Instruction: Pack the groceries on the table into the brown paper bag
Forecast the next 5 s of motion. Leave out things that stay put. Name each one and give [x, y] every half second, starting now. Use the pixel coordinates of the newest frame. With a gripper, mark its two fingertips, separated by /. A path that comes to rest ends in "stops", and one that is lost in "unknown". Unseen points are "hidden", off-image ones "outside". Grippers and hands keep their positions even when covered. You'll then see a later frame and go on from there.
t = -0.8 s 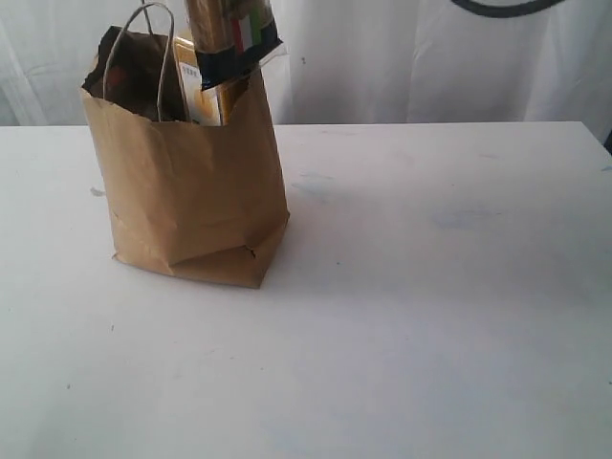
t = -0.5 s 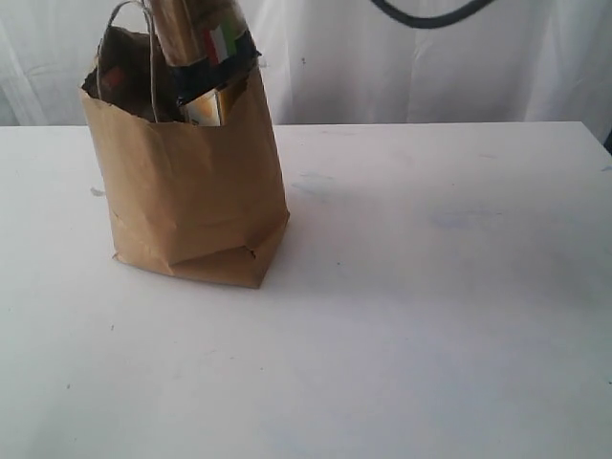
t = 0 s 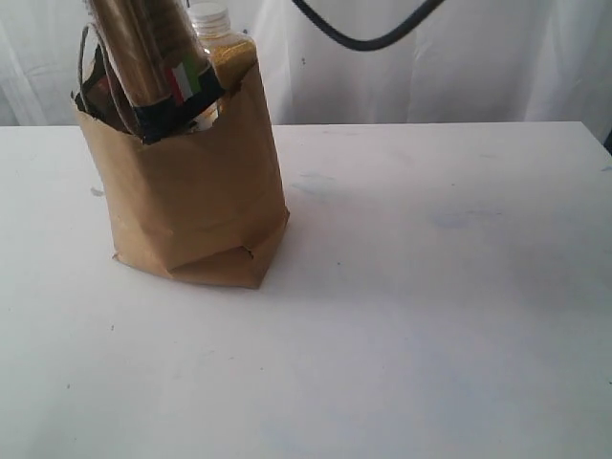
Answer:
spaghetti packet: [155, 59] [166, 53] [173, 50] [164, 63] [164, 85] [166, 109] [167, 130] [144, 147] [136, 153] stops
robot's right gripper: outside outside outside outside outside outside [110, 37]/[143, 28] [119, 48]/[188, 29] outside [258, 72]/[259, 72] [309, 130]/[309, 130]

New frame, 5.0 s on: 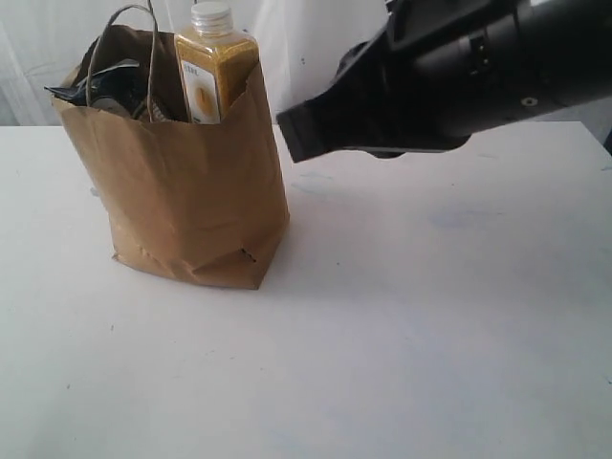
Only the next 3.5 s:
robot's right gripper: [309, 130]/[309, 130] [418, 200]/[418, 200] [586, 303]/[586, 303] outside outside stops

